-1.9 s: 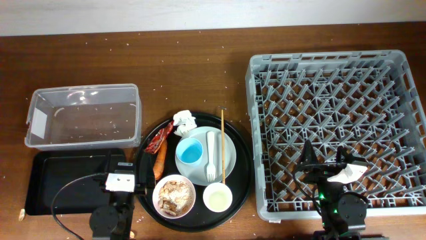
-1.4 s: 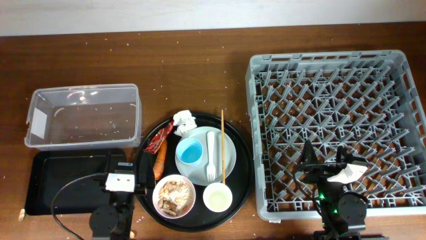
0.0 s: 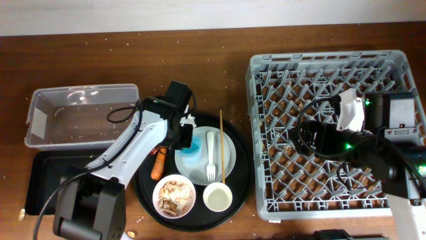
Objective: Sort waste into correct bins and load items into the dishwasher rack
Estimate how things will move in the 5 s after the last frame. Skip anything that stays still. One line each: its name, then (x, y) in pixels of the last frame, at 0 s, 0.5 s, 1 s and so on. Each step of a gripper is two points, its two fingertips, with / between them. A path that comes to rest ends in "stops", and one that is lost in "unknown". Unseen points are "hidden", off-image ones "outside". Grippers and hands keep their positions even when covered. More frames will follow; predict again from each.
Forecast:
blue cup: (190, 148) (213, 137) (286, 136) (376, 151) (374, 161) hidden hidden (374, 161) stops
white cup: (218, 197) (218, 197) (218, 197) (218, 197) (222, 188) (232, 164) (242, 140) (249, 132) (320, 127) (363, 128) (351, 136)
robot's left gripper: (176, 143)/(182, 144) (223, 124)/(223, 124) (224, 115)/(221, 132) (221, 118)/(223, 133) (184, 159)/(204, 163) (208, 187)/(209, 187) (227, 118)/(227, 118) (232, 126)/(232, 126) (231, 110)/(240, 128) (230, 111)/(240, 128) (211, 119)/(234, 128)
robot's right gripper: (290, 134)/(324, 139) (255, 144)/(265, 123) (256, 141)/(263, 125) (374, 153)/(391, 166) (338, 140)/(371, 150) (334, 142)/(363, 153) (297, 157)/(308, 140) (249, 152)/(251, 135) (365, 134)/(380, 146) (356, 120)/(371, 134) (364, 113)/(401, 132)

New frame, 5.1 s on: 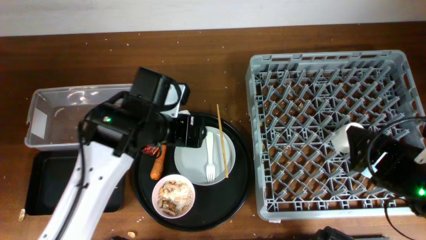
wooden chopstick: (222, 141) (222, 141) (228, 139) (244, 134) (260, 132) stops
white plastic fork: (210, 157) (210, 157) (210, 157) (210, 157) (210, 157) (220, 152) (268, 131) stops
grey plate: (205, 156) (205, 156) (205, 156) (205, 156) (205, 156) (205, 156) (205, 156) (207, 161) (258, 131) (324, 89) (325, 82)
robot's left gripper: (174, 130)/(208, 133) (162, 151)/(190, 151) (114, 156)/(155, 149) stops
robot's right gripper: (350, 128)/(386, 140) (269, 135)/(295, 131) (214, 146)/(225, 144) (264, 114)/(264, 114) (210, 156)/(220, 154) (208, 168)/(215, 167) (247, 133)/(265, 130) (232, 162)/(235, 162) (319, 100)/(320, 100) (358, 85)/(358, 85) (358, 73)/(361, 72)

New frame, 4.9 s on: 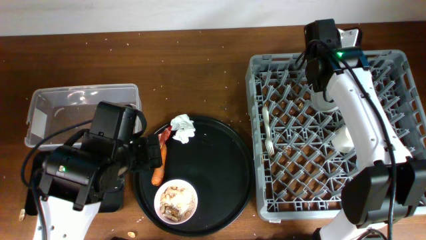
crumpled white napkin: (183, 128) (183, 128) (183, 128) (183, 128) (183, 128) hidden hidden (114, 119) stops
red wrapper: (156, 144) (156, 144) (156, 144) (156, 144) (156, 144) hidden (156, 144) hidden (123, 117) (130, 120) (131, 121)
carrot: (160, 165) (160, 165) (160, 165) (160, 165) (160, 165) hidden (160, 165) (160, 165) (164, 167) (164, 168) (123, 165)
robot's left gripper: (113, 156)/(155, 149) (113, 155)/(155, 149) (113, 155)/(155, 149) (113, 155)/(155, 149) (131, 155)/(169, 150) (181, 130)/(205, 137) (185, 108)/(185, 108) (166, 134)/(182, 139) (117, 98)/(119, 98) (158, 166)/(174, 167) (141, 141)/(147, 140)
robot's right gripper: (362, 72)/(362, 72) (301, 114)/(337, 113) (310, 151)/(352, 139) (310, 150)/(351, 139) (327, 129)/(374, 129) (316, 125)/(360, 127) (311, 139)/(353, 142) stops

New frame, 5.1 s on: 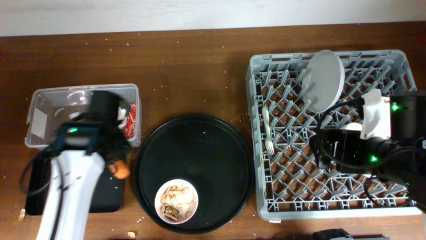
crumpled white napkin: (113, 118) (113, 118) (113, 118) (113, 118) (111, 117) (111, 106) (111, 106) hidden (111, 106) stops
red wrapper: (131, 121) (131, 121) (131, 121) (131, 121) (130, 120) (131, 108) (131, 108) hidden (131, 108) stops
carrot: (117, 164) (97, 193) (97, 193) (97, 193) (97, 193) (97, 193) (97, 193) (97, 193) (97, 193) hidden (97, 193)
pink bowl: (176, 201) (176, 201) (176, 201) (180, 198) (92, 177) (82, 152) (101, 165) (202, 76) (287, 121) (278, 134) (278, 134)
rice and food scraps: (176, 203) (176, 203) (176, 203) hidden (89, 184) (90, 176) stops
clear plastic bin: (84, 117) (84, 117) (84, 117) (84, 117) (83, 116) (85, 107) stops
robot's left gripper: (116, 154)/(122, 151) (64, 173)/(79, 146) (148, 155)/(174, 159) (198, 208)/(198, 208) (107, 160)/(107, 160) (87, 146)/(87, 146) (105, 159)/(105, 159) (205, 92)/(205, 92) (292, 118)/(296, 124) (165, 93)/(183, 85) (65, 153)/(114, 148)
robot's right gripper: (311, 142)/(354, 145) (311, 142)/(353, 145) (325, 138)/(370, 136) (317, 135)/(360, 136) (316, 139)/(360, 140) (316, 145)/(359, 145) (316, 145)/(359, 145) (314, 137)/(357, 137) (314, 144)/(356, 144) (336, 139)/(386, 130) (329, 153)/(375, 143)

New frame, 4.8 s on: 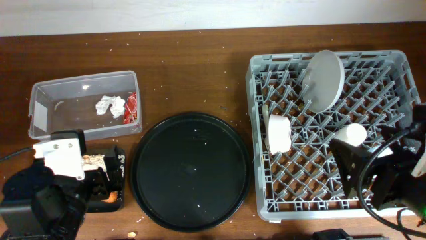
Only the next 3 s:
robot's left gripper: (68, 153)/(116, 148) (65, 153)/(114, 148) (65, 153)/(114, 148) (65, 153)/(114, 148) (65, 153)/(114, 148) (65, 153)/(114, 148) (101, 146)/(141, 148)
robot's right gripper: (331, 142)/(379, 130) (322, 130)/(374, 106) (276, 156)/(308, 141) stops

